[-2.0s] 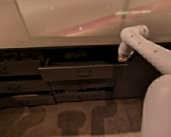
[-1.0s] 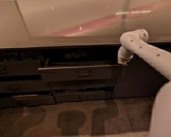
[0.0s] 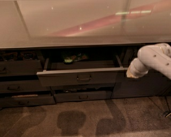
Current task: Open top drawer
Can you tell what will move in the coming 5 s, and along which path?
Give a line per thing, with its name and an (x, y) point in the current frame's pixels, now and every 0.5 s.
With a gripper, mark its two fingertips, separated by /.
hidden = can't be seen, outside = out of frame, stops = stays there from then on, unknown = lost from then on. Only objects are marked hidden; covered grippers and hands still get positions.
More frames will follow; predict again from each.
robot gripper: (127, 75)/(127, 77) (129, 81)/(130, 84) (128, 78)/(129, 81) (126, 70)/(127, 73) (124, 67)/(125, 69) (123, 66)/(124, 67) (121, 64)/(122, 66) (113, 63)/(114, 65) (110, 64)/(111, 65) (110, 63)/(110, 64) (110, 60)/(111, 62)

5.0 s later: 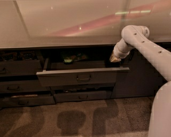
gray drawer: (83, 67) (83, 67) (83, 67) (83, 70) (83, 75) (84, 80) (84, 82) (84, 82) (84, 82) (84, 83) (84, 84)
green chip bag: (75, 57) (75, 57) (75, 57) (74, 60) (75, 66) (75, 71) (75, 73) (75, 73) (75, 73) (75, 74) (75, 75)
robot gripper: (110, 60)/(111, 62) (109, 62)/(110, 63) (111, 66)/(112, 68) (111, 69)/(112, 71) (113, 74)/(114, 77) (115, 82)/(116, 84) (115, 85)/(116, 88) (115, 84)/(116, 89) (114, 81)/(117, 92) (115, 73)/(119, 95) (114, 74)/(119, 97)

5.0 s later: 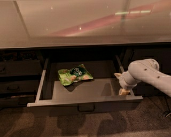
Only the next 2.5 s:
gray drawer: (84, 84) (84, 88) (84, 93) (85, 94) (85, 96) (85, 96)
green chip bag: (75, 75) (75, 80) (75, 84) (75, 86) (75, 88) (75, 88)
robot gripper: (114, 74)/(119, 97) (114, 79)/(120, 103) (114, 84)/(121, 111) (114, 85)/(122, 113) (114, 86)/(123, 116) (114, 85)/(122, 115)

